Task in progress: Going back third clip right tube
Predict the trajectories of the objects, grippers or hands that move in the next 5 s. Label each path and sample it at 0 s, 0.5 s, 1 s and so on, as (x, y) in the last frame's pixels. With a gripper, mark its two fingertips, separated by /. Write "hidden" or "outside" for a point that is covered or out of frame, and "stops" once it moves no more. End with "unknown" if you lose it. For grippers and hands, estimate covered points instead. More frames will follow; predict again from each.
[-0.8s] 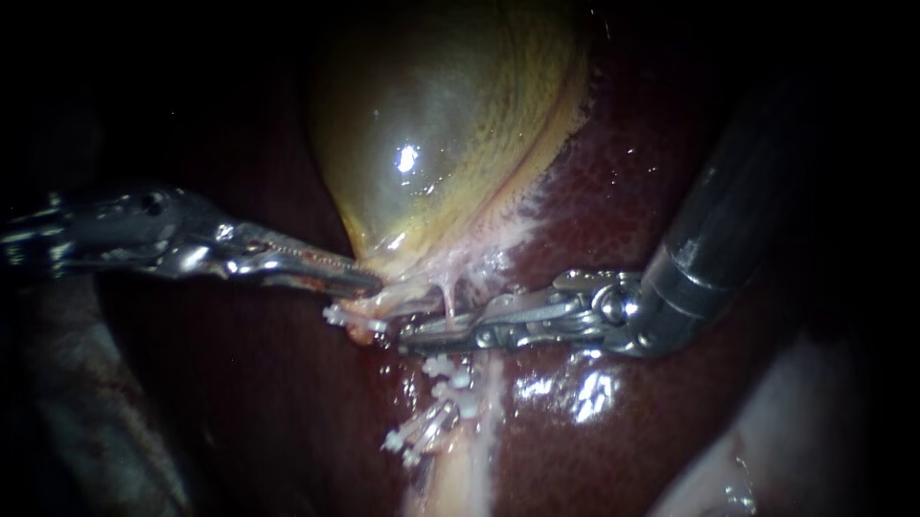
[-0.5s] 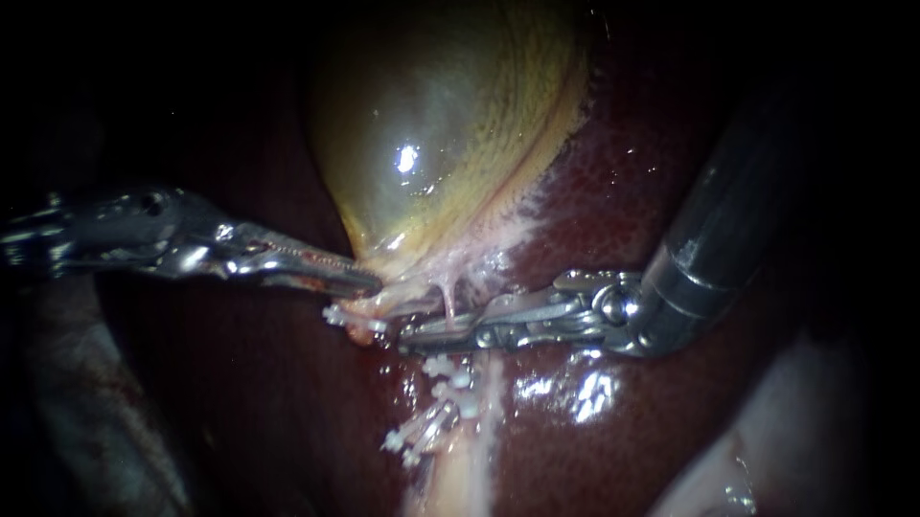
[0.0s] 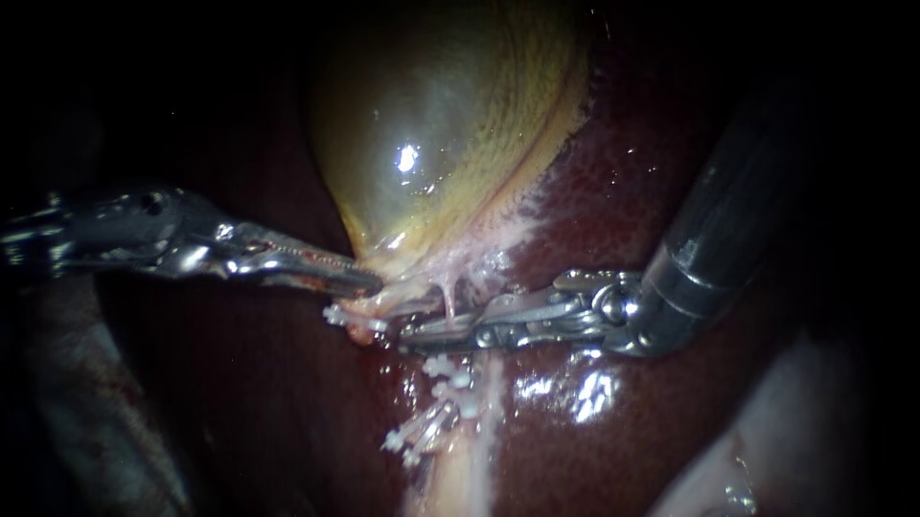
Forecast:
right gripper: (404, 335)/(401, 348) (407, 329)/(404, 353) (408, 325)/(402, 362) (409, 321)/(402, 370) (408, 320)/(402, 372) (405, 320)/(399, 372) (402, 316)/(393, 364) (400, 314)/(391, 363) (412, 313)/(405, 365) (440, 307)/(434, 359) (488, 293)/(482, 343)

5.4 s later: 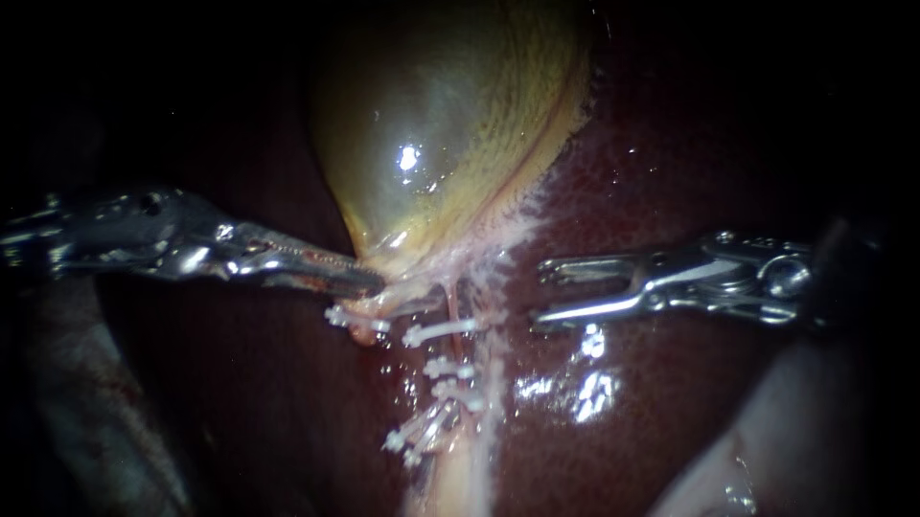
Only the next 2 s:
white surgical clip: (441, 332) (443, 330) (444, 330) (462, 333) (478, 333)
yellow-green gallbladder: (443, 126) (443, 126) (444, 126) (457, 128) (468, 128)
duct stump with white clip: (359, 319) (359, 319) (364, 320) (394, 332) (419, 340)
left gripper: (384, 281)/(379, 292) (385, 281)/(381, 292) (387, 280)/(382, 290) (419, 293)/(414, 303) (444, 300)/(440, 310)
right gripper: (540, 269)/(533, 320) (576, 234)/(571, 294) (575, 234)/(569, 294) stops

